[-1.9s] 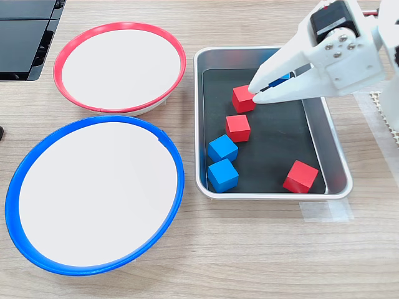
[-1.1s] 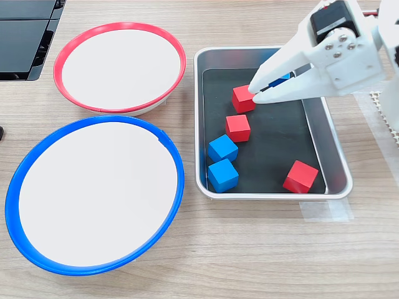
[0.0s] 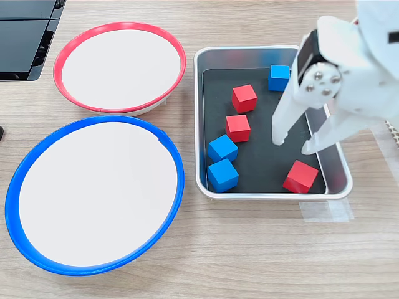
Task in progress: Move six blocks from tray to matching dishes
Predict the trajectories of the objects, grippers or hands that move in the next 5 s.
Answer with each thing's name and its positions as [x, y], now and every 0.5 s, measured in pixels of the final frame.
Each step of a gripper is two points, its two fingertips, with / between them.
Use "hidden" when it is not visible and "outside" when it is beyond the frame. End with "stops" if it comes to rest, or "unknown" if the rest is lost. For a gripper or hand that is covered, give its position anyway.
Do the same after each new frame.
red block: [300, 177] [299, 177] [239, 128] [140, 45] [130, 57] [120, 69] [110, 80] [110, 80] [107, 80] stops
red block: [244, 98] [244, 98] [244, 98] [244, 98] [246, 100] [248, 101] [249, 102] [132, 59] [125, 88] stops
blue block: [279, 78] [279, 78] [279, 78] [279, 78] [279, 78] [279, 78] [279, 78] [279, 78] [279, 78] [279, 78] [242, 80]
gripper: [295, 152]/[282, 148] [314, 169]/[295, 166] [295, 167]/[293, 167] [147, 60]/[146, 59] [220, 60]/[219, 60] [247, 90]/[228, 93] [252, 102]/[251, 103] [140, 64]/[135, 63] [252, 53]/[252, 53] [296, 76]/[273, 78] [281, 84]/[279, 84]

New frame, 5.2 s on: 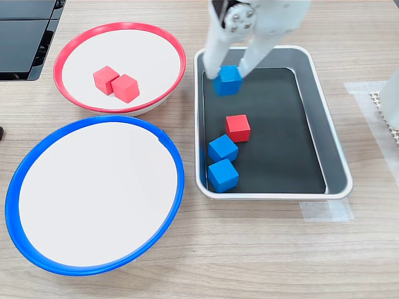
red block: [238, 128] [238, 128] [238, 128] [238, 128] [238, 128] [238, 128] [238, 128] [238, 128] [238, 128] [241, 118] [171, 65]
blue block: [227, 80] [117, 184] [95, 206] [95, 206] [95, 206] [95, 206] [96, 207] [99, 210] stops
blue block: [223, 150] [223, 150] [223, 150] [223, 150] [225, 149] [161, 149] [105, 164] [83, 188] [79, 193] stops
gripper: [240, 82]/[239, 82] [131, 180]/[120, 182] [225, 120]/[224, 120] [239, 130]/[228, 136] [231, 142]/[221, 148] [223, 122]/[222, 122] [127, 160]/[103, 163] [270, 96]/[267, 96] [260, 114]/[235, 116] [253, 128]/[250, 128] [176, 59]/[175, 59]

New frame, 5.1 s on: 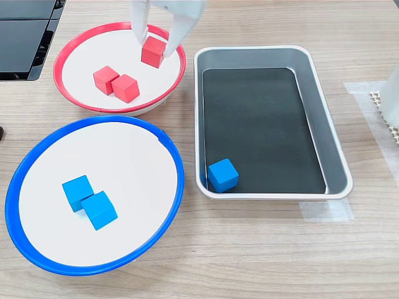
red block: [154, 52] [115, 66] [115, 66] [115, 66] [115, 66] [115, 66] [115, 66] hidden hidden hidden [115, 66]
blue block: [99, 210] [99, 210] [99, 210] [99, 210] [99, 210] [99, 210] [98, 211] [92, 216] stops
blue block: [223, 175] [223, 175] [223, 175] [223, 175] [223, 175] [218, 167] [160, 145] [116, 187] [116, 188] stops
gripper: [164, 60]/[158, 58] [214, 73]/[212, 72] [242, 139]/[222, 141] [228, 161]/[210, 168] [239, 161]/[226, 168] [241, 166]/[230, 172] [150, 143]/[148, 143] [120, 128]/[104, 127] [225, 84]/[225, 84] [241, 99]/[241, 99] [241, 100]/[241, 99]

